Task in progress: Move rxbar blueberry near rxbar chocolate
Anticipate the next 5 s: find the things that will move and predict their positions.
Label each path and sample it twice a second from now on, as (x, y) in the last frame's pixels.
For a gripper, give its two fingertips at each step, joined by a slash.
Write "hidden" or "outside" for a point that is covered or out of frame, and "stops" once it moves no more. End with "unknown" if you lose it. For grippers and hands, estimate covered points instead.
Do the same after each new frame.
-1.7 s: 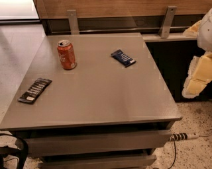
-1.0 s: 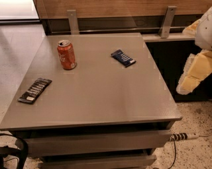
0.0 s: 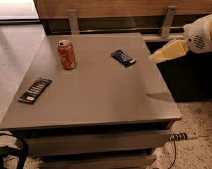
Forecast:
robot gripper: (150, 59)/(185, 27) (145, 54)/(177, 25) (139, 48)/(169, 23) (132, 53)/(161, 30) (126, 58)/(153, 37) (120, 62)/(146, 43) (116, 65)/(142, 47) (113, 67)/(139, 50) (114, 65)/(139, 50) (116, 61)/(134, 51) (117, 59)/(130, 51)

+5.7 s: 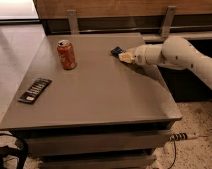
blue rxbar blueberry bar: (124, 55) (125, 48) (126, 44) (115, 48) (98, 53) (90, 55) (75, 63) (64, 79) (60, 86) (58, 89) (56, 91)
robot gripper: (120, 56)/(127, 51) (121, 50)/(129, 43) (123, 46)/(131, 39) (113, 51)/(121, 42) (97, 57)/(105, 46) (89, 60)/(96, 48) (75, 69)/(82, 55) (63, 85)/(71, 72) (58, 92)/(66, 79) (56, 95)/(65, 81) (55, 97)/(63, 84)

